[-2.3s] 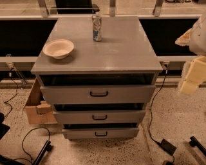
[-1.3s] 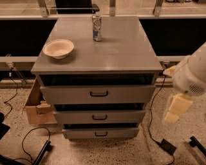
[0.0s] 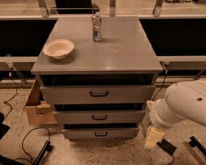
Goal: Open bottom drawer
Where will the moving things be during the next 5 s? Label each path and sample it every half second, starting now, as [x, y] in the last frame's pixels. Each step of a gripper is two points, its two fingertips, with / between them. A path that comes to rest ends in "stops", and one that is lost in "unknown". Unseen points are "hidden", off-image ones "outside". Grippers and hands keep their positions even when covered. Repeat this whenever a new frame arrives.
robot gripper with yellow fingers: [147, 102]/[147, 148] [139, 112]/[139, 156] [130, 122]/[130, 163] [123, 128]/[124, 164] [120, 130]/[121, 164] [119, 130]/[119, 162] [118, 128]/[118, 157] [119, 125]/[119, 152] [119, 124]/[120, 151] [119, 125]/[119, 151] [119, 127]/[119, 149]

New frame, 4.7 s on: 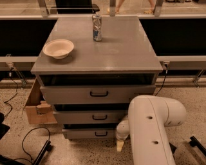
grey drawer with black handle: [101, 131] [101, 131] [101, 132] [101, 134] [101, 135] [101, 136] [101, 136] [101, 136] [101, 135] [101, 136] [101, 138]
robot gripper with yellow fingers: [119, 125]/[119, 151] [119, 128]/[119, 147] [119, 130]/[119, 144] [120, 133]/[119, 142] [120, 135]/[120, 140] [120, 136]/[120, 141] [120, 137]/[120, 142] [120, 132]/[120, 149] [119, 129]/[120, 154] [120, 132]/[120, 155] [123, 141]/[123, 158]

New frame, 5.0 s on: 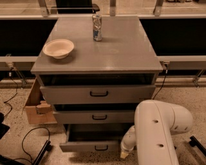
grey drawer with black handle: [101, 138] [101, 141] [101, 142] [101, 143] [101, 144] [101, 144] stops
robot gripper with yellow fingers: [123, 141]/[123, 158] [124, 148]/[124, 157] [125, 150]/[125, 157] [126, 151]/[126, 157] [126, 152]/[126, 158] [127, 153]/[127, 159] [127, 153]/[127, 160] [128, 154]/[128, 161] [128, 155]/[128, 162] [128, 152]/[128, 164] [128, 147]/[129, 164]

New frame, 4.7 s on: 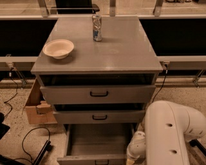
grey drawer with black handle: [101, 145] [101, 145] [101, 146] [101, 148] [101, 150] stops
robot gripper with yellow fingers: [128, 150]/[129, 164] [128, 146]/[129, 164] [129, 150]/[130, 164] [130, 156]/[131, 164] [131, 161]/[131, 164] [131, 162]/[131, 164] [130, 162]/[131, 164] [130, 162]/[131, 164] [130, 162]/[131, 164] [130, 156]/[131, 164] [131, 153]/[133, 164]

